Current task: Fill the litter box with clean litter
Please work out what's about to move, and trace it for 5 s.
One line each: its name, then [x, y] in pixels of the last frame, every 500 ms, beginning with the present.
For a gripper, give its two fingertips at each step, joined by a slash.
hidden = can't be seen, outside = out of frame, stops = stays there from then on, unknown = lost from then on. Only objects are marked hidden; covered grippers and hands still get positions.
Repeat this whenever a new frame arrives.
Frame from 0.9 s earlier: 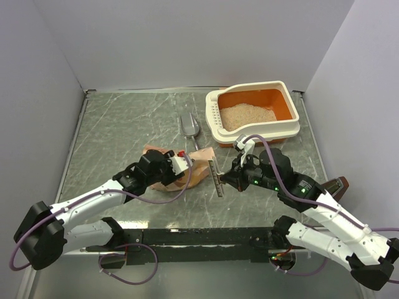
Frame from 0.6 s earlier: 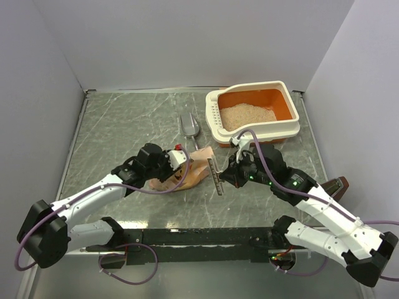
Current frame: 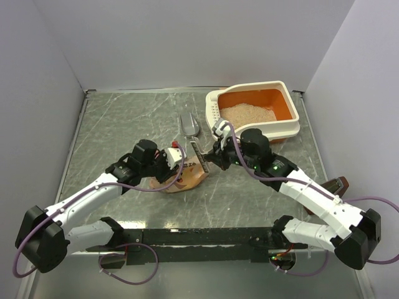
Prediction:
long bag clip: [200, 156] [193, 154] [190, 155] [188, 156] [190, 159] [195, 160] [191, 170] [190, 171] [189, 171] [188, 170] [187, 167]
robot's right gripper: [206, 155]/[206, 155] [198, 153]/[198, 153] [195, 154]/[195, 154] [193, 153]/[193, 153] [195, 159]/[195, 159] [199, 158]/[199, 158] [192, 167]/[192, 167] [191, 171]/[190, 168] [191, 170]/[191, 167] [192, 180]/[192, 159] [200, 167]/[208, 146]

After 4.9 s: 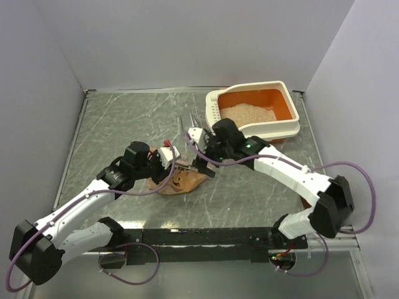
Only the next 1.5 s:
robot's left gripper: [171, 168]/[173, 172] [165, 149]/[177, 169] [150, 138]/[170, 150] unknown
robot's right gripper: [199, 171]/[205, 150] [201, 150]/[217, 135] [204, 151]/[223, 143] unknown

